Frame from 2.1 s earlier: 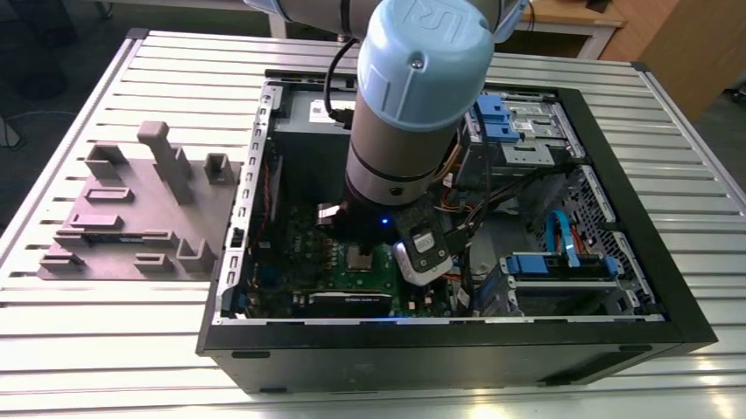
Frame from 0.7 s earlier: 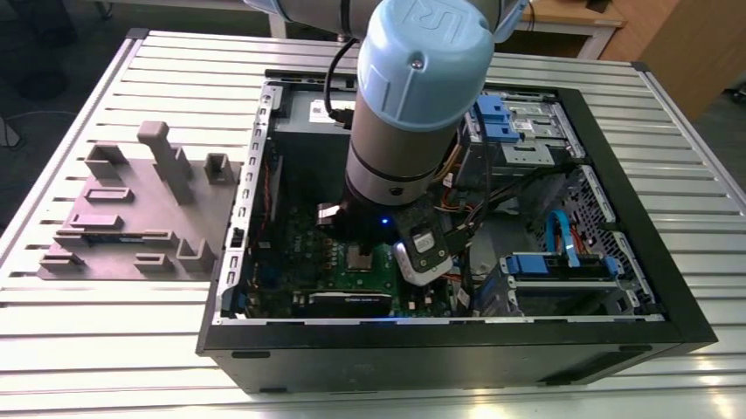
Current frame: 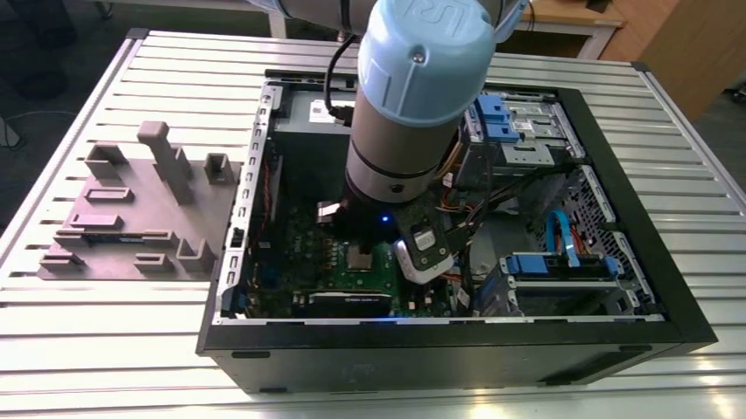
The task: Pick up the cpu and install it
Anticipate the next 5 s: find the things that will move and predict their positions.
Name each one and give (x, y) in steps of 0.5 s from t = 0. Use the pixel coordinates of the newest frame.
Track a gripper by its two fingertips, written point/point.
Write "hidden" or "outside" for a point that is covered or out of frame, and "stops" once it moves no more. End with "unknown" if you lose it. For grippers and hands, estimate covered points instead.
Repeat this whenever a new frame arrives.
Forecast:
gripper: (367, 250)/(367, 250) (368, 241)/(367, 241) (368, 236)/(368, 236) (367, 237)/(366, 237) (365, 238)/(364, 238) (363, 239)/(363, 240) (362, 241)/(361, 241) (361, 240)/(361, 240) (367, 231)/(367, 232) (377, 231)/(376, 231) (378, 231)/(378, 232)

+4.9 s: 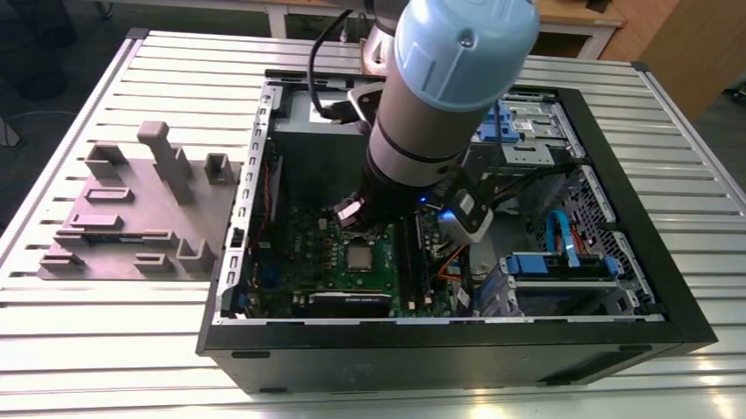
gripper: (379, 231)/(378, 231) (378, 232)/(378, 232) (387, 231)/(386, 231) (390, 226)/(390, 226) (392, 219)/(391, 219) (392, 215)/(392, 215) (392, 215)/(392, 215) (392, 215)/(392, 215) (391, 215)/(391, 216) (392, 214)/(392, 214) (393, 207)/(392, 207)

